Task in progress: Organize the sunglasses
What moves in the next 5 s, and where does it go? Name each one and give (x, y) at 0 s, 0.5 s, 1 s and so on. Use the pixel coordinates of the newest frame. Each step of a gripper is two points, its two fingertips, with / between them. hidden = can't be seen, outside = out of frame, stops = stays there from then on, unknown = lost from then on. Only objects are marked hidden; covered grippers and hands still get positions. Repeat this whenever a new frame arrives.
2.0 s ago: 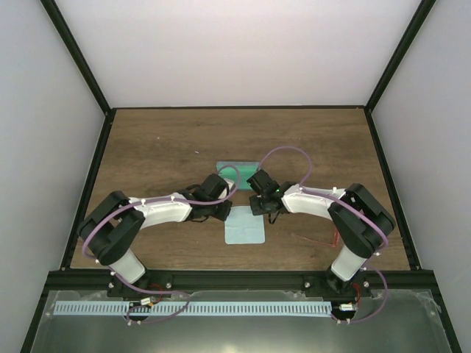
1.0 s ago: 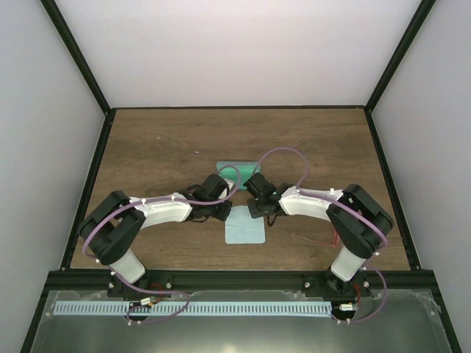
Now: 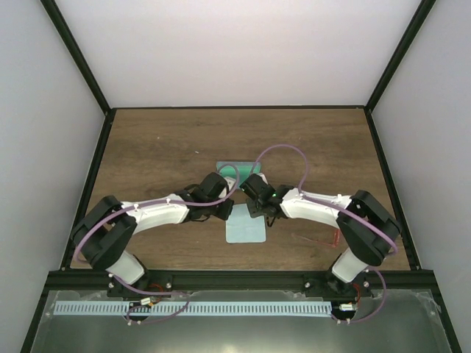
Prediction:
robot's left gripper: (231, 206)/(232, 206) (231, 205)/(231, 206) (229, 206)/(230, 207) (227, 213)/(228, 213) (226, 215)/(227, 215) (228, 220)/(233, 223) (229, 220)/(229, 220) (229, 218)/(230, 219) (229, 218)/(230, 218) (229, 222)/(229, 222) (229, 227)/(229, 227)
robot's right gripper: (258, 203)/(258, 203) (257, 206)/(257, 206) (261, 212)/(261, 212) (261, 215)/(261, 215) (259, 218)/(259, 218) (259, 219)/(259, 219) (259, 219)/(259, 219) (259, 219)/(259, 219) (259, 218)/(259, 218) (259, 219)/(259, 219) (260, 221)/(260, 221)

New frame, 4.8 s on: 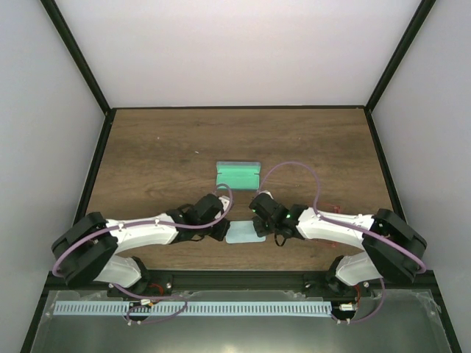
robot's left gripper: (229, 226)/(229, 226) (229, 228)/(230, 228) (229, 229)/(230, 229) (231, 231)/(231, 231) (228, 233)/(229, 234) (227, 233)/(230, 235) (231, 217)/(234, 219) (236, 221)/(237, 221) (239, 220)/(239, 220) (235, 221)/(236, 222) (232, 225)/(234, 226)
robot's right gripper: (260, 221)/(260, 221) (260, 221)/(260, 221) (261, 222)/(261, 222) (261, 223)/(261, 223) (261, 225)/(261, 225) (259, 226)/(263, 224) (253, 224)/(253, 224) (248, 227)/(248, 227) (248, 230)/(248, 230) (249, 231)/(249, 231) (250, 228)/(253, 227)

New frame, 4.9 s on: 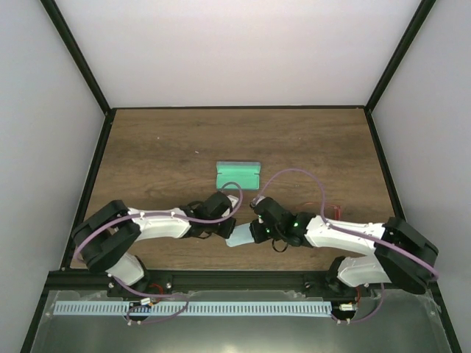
robot's left gripper: (234, 225)/(235, 225) (215, 222)/(239, 229) (215, 236)/(240, 235) (217, 237)/(233, 235) (225, 237)/(236, 236) (227, 237)/(234, 236) (229, 237)/(231, 237) stops
robot's right gripper: (250, 228)/(252, 228) (248, 218)/(266, 214) (250, 213)/(268, 208) (250, 213)/(268, 209) (251, 213)/(268, 209) (251, 213)/(269, 208) (251, 213)/(269, 208) (255, 221)/(268, 218) (258, 229)/(270, 226) (258, 231)/(267, 229) (259, 229)/(265, 228)

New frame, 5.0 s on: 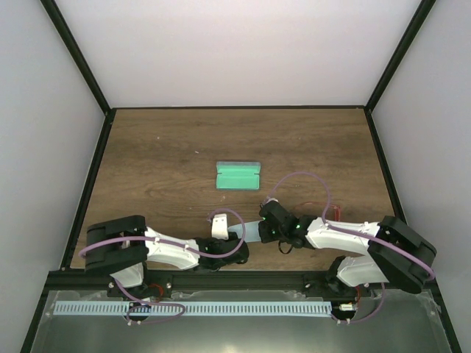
light blue cleaning cloth: (247, 233) (247, 233) (247, 232) (246, 228) (242, 215) (240, 199) (241, 191) (241, 185) stops
robot's left gripper: (232, 235)/(233, 235) (232, 235)/(233, 235) (232, 235)/(233, 235) (227, 231)/(229, 231) (231, 214)/(232, 214) (225, 198)/(227, 197) (233, 185)/(234, 185) (231, 181)/(232, 181) (229, 179)/(230, 179) (229, 177)/(230, 177) (230, 174)/(231, 174)
robot's right gripper: (259, 229)/(265, 228) (263, 229)/(263, 229) (263, 227)/(263, 227) (257, 220)/(257, 220) (247, 210)/(247, 210) (246, 191)/(246, 191) (253, 183)/(253, 183) (250, 180)/(250, 180) stops

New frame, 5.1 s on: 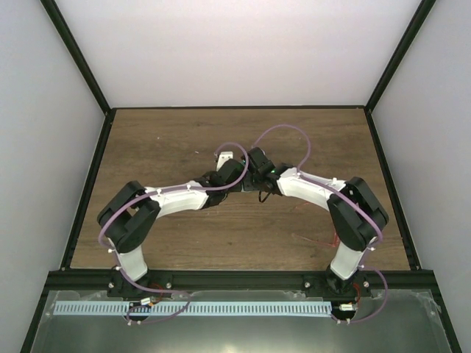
robot's left gripper: (230, 174)/(231, 174) (230, 178)/(231, 178) (230, 174)/(231, 174) (229, 173)/(230, 173) (228, 174)/(229, 174) (228, 174)/(229, 174) (227, 174)/(228, 174) (226, 175)/(227, 175) (226, 175)/(227, 175) (224, 177)/(225, 177) (220, 178)/(226, 178)

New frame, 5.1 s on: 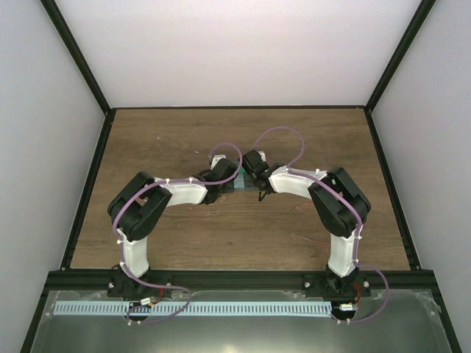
robot's left gripper: (220, 179)/(226, 179) (221, 177)/(227, 177) (221, 176)/(228, 176) (231, 181)/(237, 181) (221, 175)/(228, 175) (219, 176)/(225, 175) (219, 176)/(225, 176) (218, 172)/(225, 171) (232, 180)/(254, 181) (258, 173)/(281, 191) (292, 193)/(295, 217)
robot's right gripper: (256, 179)/(256, 179) (253, 174)/(258, 174) (254, 176)/(254, 176) (252, 178)/(252, 178) (253, 179)/(253, 179) (255, 175)/(255, 175) (256, 180)/(256, 180) (258, 173)/(259, 173) (281, 157)/(302, 162) (303, 161)/(326, 174) (320, 160)/(337, 172)

